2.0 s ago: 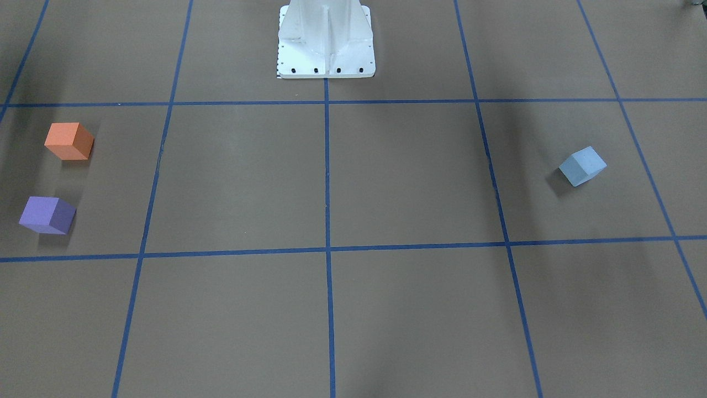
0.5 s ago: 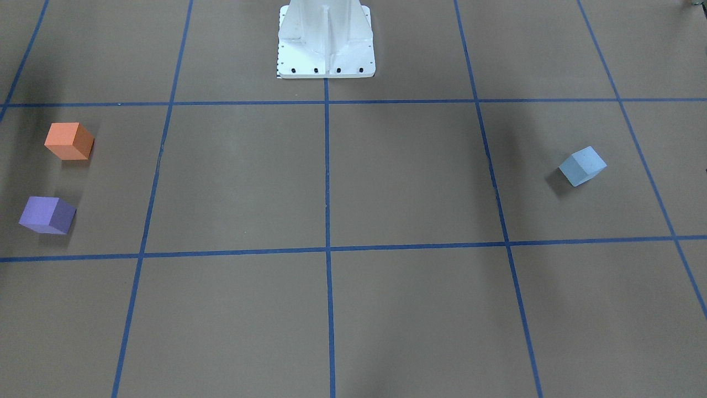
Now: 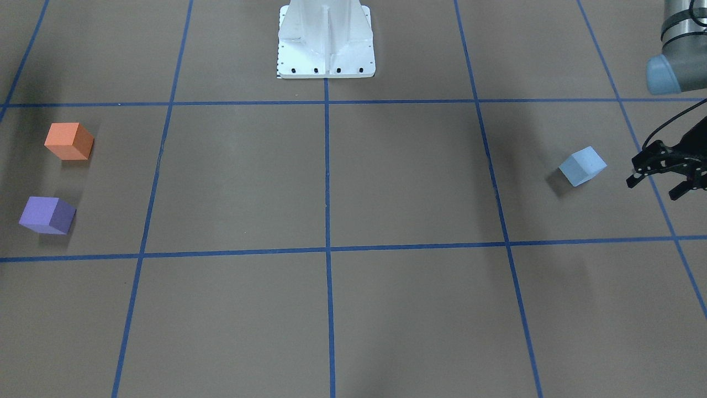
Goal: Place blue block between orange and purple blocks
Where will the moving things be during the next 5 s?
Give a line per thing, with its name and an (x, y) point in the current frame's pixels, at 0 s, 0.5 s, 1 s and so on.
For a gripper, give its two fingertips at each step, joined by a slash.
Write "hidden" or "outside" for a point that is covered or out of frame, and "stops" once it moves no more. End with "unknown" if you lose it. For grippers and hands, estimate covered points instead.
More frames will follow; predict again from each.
light blue block: (582, 166) (582, 166) (582, 166) (582, 166) (582, 166) (549, 176) (500, 190) (451, 205) (412, 203) (375, 198) (338, 192)
robot's left gripper: (670, 197)/(631, 186) (628, 178)/(599, 180) (601, 158)/(572, 162) (598, 152)/(567, 159) (593, 162)/(563, 168) (588, 168)/(566, 171) (565, 187)/(542, 188) (472, 207)/(447, 205) (381, 205)/(357, 201) (350, 200)/(326, 197) (347, 193)/(319, 191)

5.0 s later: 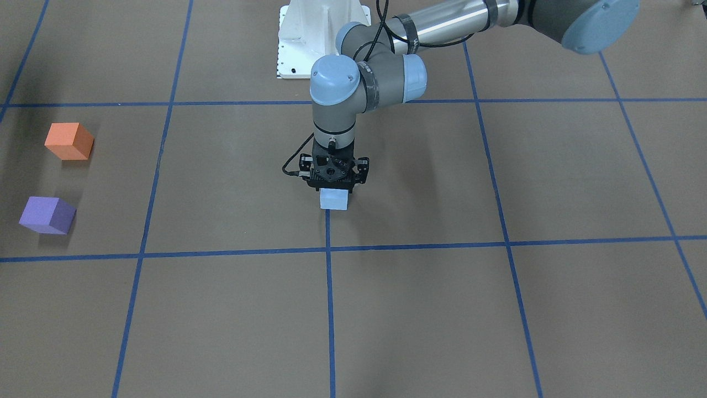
light blue block: (335, 191) (335, 191) (335, 191) (335, 191) (335, 191) (335, 191) (335, 191) (330, 193) (317, 197) (199, 212) (84, 216)
robot's left gripper: (347, 192)/(318, 190) (374, 188)/(332, 182) (527, 203)/(474, 190) outside/(658, 198) outside outside outside outside outside outside outside
robot's right gripper: outside outside outside (171, 180)/(124, 187) (295, 168)/(250, 170) (353, 186)/(312, 185) (352, 191)/(314, 190) (346, 195)/(313, 194) (335, 202)/(311, 201) (248, 224)/(221, 225) (103, 218)/(73, 221)

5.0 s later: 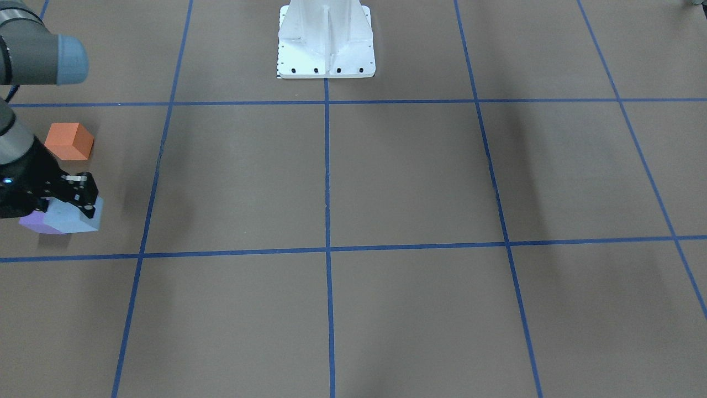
light blue block: (73, 213) (36, 174) (34, 169) (46, 170) (58, 171) (60, 172) stops
robot's right gripper: (95, 214)/(65, 216) (53, 177)/(25, 176) (54, 176)/(29, 175) (70, 176)/(45, 176) (76, 177)/(51, 176) (79, 178)/(55, 178) (81, 178)/(56, 178) (85, 178)/(49, 179) (77, 174)/(35, 177) (4, 167)/outside outside

